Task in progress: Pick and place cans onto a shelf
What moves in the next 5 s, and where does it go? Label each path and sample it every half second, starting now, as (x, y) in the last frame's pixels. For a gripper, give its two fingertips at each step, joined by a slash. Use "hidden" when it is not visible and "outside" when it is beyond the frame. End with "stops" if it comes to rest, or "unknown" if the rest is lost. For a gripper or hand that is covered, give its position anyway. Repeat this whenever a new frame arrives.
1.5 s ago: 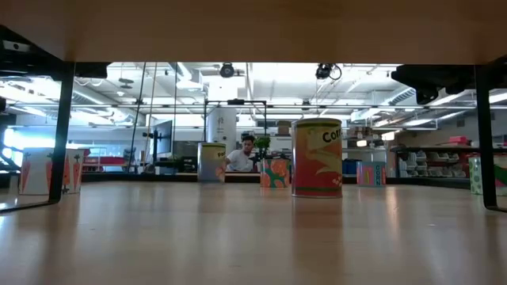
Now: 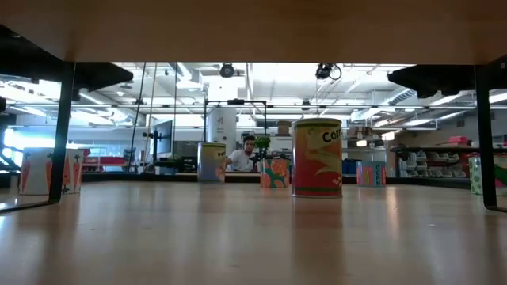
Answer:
blue and yellow can: (212, 162) (212, 162) (212, 162) (212, 162) (212, 162) (212, 162) (212, 162) (214, 162) (216, 147) (216, 73) hidden
left gripper: (132, 77)/(133, 74) (139, 70)/(141, 67) (173, 78)/(177, 75) (199, 111)/(210, 106) (204, 135)/(227, 129) (203, 139)/(231, 137) (201, 142)/(231, 141) (202, 148)/(231, 149) (203, 154)/(231, 156) outside outside
right gripper: (387, 78)/(389, 75) (382, 72)/(384, 69) (375, 75)/(377, 73) (372, 75)/(374, 72) (371, 85)/(372, 82) (371, 86)/(372, 82) (371, 86)/(372, 83) (370, 82)/(371, 79) (369, 79)/(371, 76) outside outside

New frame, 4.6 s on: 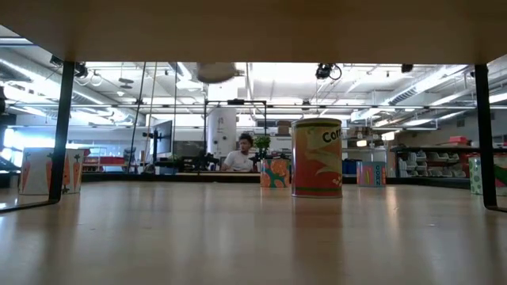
right gripper: outside outside outside outside outside outside outside (276, 74)/(276, 89) (274, 74)/(276, 86) (278, 71)/(284, 81) (307, 60)/(312, 75)

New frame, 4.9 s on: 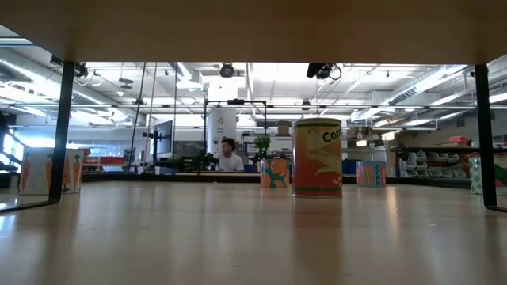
right gripper: (304, 62)/(309, 77) (314, 56)/(319, 70) (316, 52)/(322, 65) (316, 51)/(322, 65) outside outside outside outside outside outside outside

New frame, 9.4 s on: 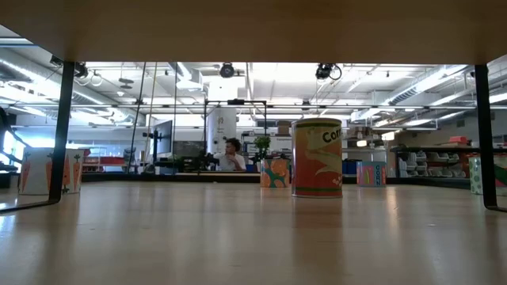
red and yellow corn can: (317, 158) (317, 158) (317, 158) (317, 158) (317, 158) (317, 158) (316, 158) (308, 147) (278, 92) hidden hidden
right gripper: outside outside outside outside (282, 80)/(290, 93) (297, 99)/(296, 109) (298, 117)/(307, 121) (304, 133)/(333, 135) outside outside outside

